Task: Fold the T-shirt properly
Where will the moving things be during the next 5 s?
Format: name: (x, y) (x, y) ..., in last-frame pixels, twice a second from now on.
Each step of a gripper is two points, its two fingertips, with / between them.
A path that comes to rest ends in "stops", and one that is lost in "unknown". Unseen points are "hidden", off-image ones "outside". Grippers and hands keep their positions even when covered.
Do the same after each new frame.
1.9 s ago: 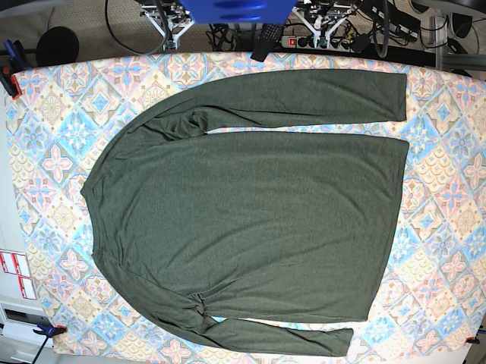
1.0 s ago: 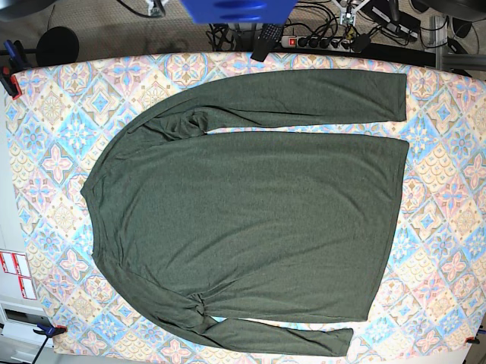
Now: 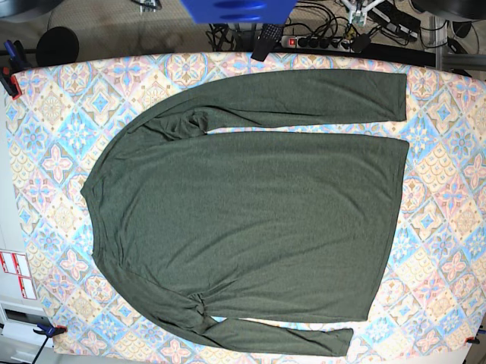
robot's left gripper: (350, 4)/(349, 4) (362, 10)/(361, 9) (352, 38)/(351, 38) (400, 66)/(387, 70) (406, 70)/(395, 78) (400, 78)/(390, 87) (371, 83)/(370, 84) (386, 79)/(385, 80) stops
robot's right gripper: outside outside (128, 25)/(127, 25) (130, 39)/(130, 39) (141, 44)/(141, 44) (141, 42)/(141, 42) (141, 42)/(141, 42) (152, 70)/(145, 70) (153, 124)/(139, 124) (141, 117)/(126, 111) (142, 129)/(129, 122)

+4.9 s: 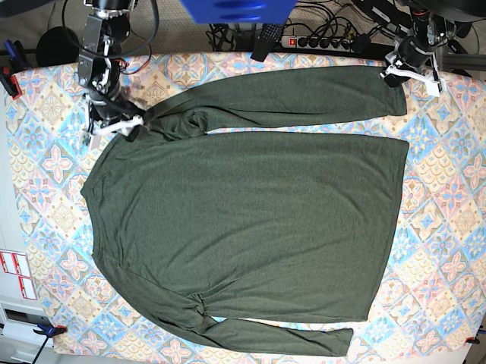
dark green long-sleeved T-shirt: (249, 210) (249, 210) (248, 204) (237, 202) (233, 210) (233, 213) (233, 214) (232, 215) (233, 213) (234, 206) (238, 188)
robot's left gripper: (386, 79)/(385, 80) (386, 79)/(385, 80) (392, 69)/(392, 70) (402, 68)/(402, 68) (421, 147)/(420, 147) (404, 168)/(403, 169) (398, 143)/(384, 149) (391, 132)/(378, 138) (379, 142)/(371, 146) (377, 125)/(376, 125) (394, 86)/(392, 86)
robot's right gripper: (142, 128)/(128, 121) (136, 131)/(132, 129) (128, 111)/(128, 111) (118, 93)/(118, 93) (120, 111)/(119, 111) (119, 127)/(118, 126) (118, 129)/(117, 129) (118, 129)/(117, 129) (118, 129)/(117, 128) (117, 123)/(117, 123) (119, 91)/(118, 91)

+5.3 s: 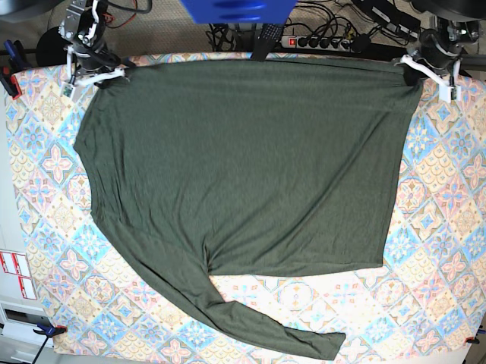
dark green long-sleeved T-shirt: (241, 173) (238, 201) (238, 203) (238, 205) (238, 206) (238, 206) (238, 206) (238, 206) (238, 206) (241, 195) (250, 175)
robot's left gripper: (408, 78)/(407, 78) (411, 127)/(410, 127) (411, 162)/(410, 162) (406, 147)/(392, 154) (416, 130)/(402, 136) (394, 134)/(381, 141) (380, 143)/(375, 146) (378, 143)/(376, 144) (378, 139)/(376, 140) (381, 113)/(379, 113) (405, 93)/(403, 94)
robot's right gripper: (110, 78)/(109, 77) (104, 131)/(103, 131) (113, 144)/(112, 143) (115, 142)/(108, 136) (102, 127)/(95, 121) (105, 131)/(98, 124) (106, 130)/(98, 123) (107, 143)/(96, 133) (103, 137)/(102, 136) (98, 128)/(97, 127) (100, 104)/(99, 103)

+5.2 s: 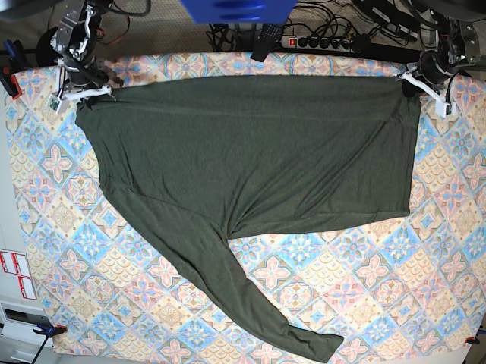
dark green long-sleeved T-shirt: (253, 168) (254, 155) (255, 154) (256, 153) (256, 152) (256, 152) (256, 152) (256, 152) (256, 152) (254, 152) (252, 151)
robot's left gripper: (407, 88)/(404, 88) (409, 76)/(407, 76) (407, 77)/(404, 77) (417, 75)/(408, 77) (440, 90)/(428, 91) (440, 157)/(429, 159) (423, 185)/(412, 189) (415, 197)/(405, 201) (410, 188)/(392, 196) (386, 187)/(384, 187) (384, 168)/(382, 168)
robot's right gripper: (97, 94)/(96, 93) (91, 78)/(90, 77) (91, 80)/(85, 76) (92, 82)/(84, 76) (91, 87)/(84, 81) (90, 114)/(82, 109) (117, 148)/(108, 143) (118, 155)/(109, 150) (118, 155)/(109, 150) (114, 156)/(105, 151) (111, 181)/(97, 175)

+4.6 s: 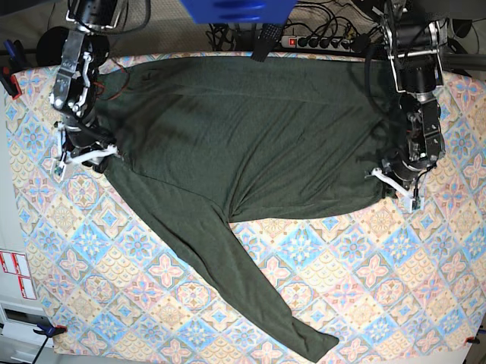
dark green long-sleeved T-shirt: (254, 152) (251, 150) (251, 149) (251, 149) (249, 143) (247, 134) (246, 124) (245, 120) (245, 118) stops
robot's left gripper: (385, 181)/(383, 181) (385, 163)/(383, 163) (392, 161)/(390, 161) (391, 160)/(389, 161) (403, 171)/(401, 172) (417, 159)/(414, 158) (417, 131)/(414, 131) (417, 106)/(415, 106) (426, 117)/(424, 117) (431, 118)/(429, 117) (432, 111)/(416, 109)
robot's right gripper: (110, 162)/(100, 157) (112, 184)/(97, 179) (130, 182)/(115, 179) (125, 178)/(120, 178) (104, 169)/(104, 169) (103, 149)/(103, 149) (96, 119)/(95, 119) (99, 108)/(98, 108) (98, 102)/(97, 102) (98, 96)/(97, 96) (103, 103)/(91, 103)

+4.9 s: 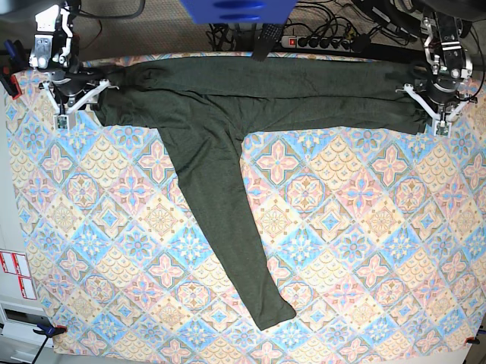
dark green long-sleeved T-shirt: (248, 116) (248, 116) (248, 116) (248, 116) (248, 116) (248, 115) (251, 110) (252, 107) stops
robot's left gripper: (432, 111)/(420, 109) (431, 122)/(409, 120) (439, 126)/(419, 128) (435, 123)/(415, 126) (436, 124)/(415, 126) (433, 124)/(412, 125) (433, 124)/(413, 126) (433, 124)/(412, 126) (431, 124)/(410, 126) (423, 133)/(402, 134) (384, 193)/(362, 190)
robot's right gripper: (103, 99)/(91, 98) (163, 163)/(150, 166) (167, 177)/(154, 180) (188, 180)/(175, 182) (193, 174)/(180, 177) (199, 171)/(197, 171) (223, 152)/(222, 152) (231, 116)/(230, 117) (240, 87)/(239, 87) (232, 87)/(225, 93) (190, 130)/(177, 137)

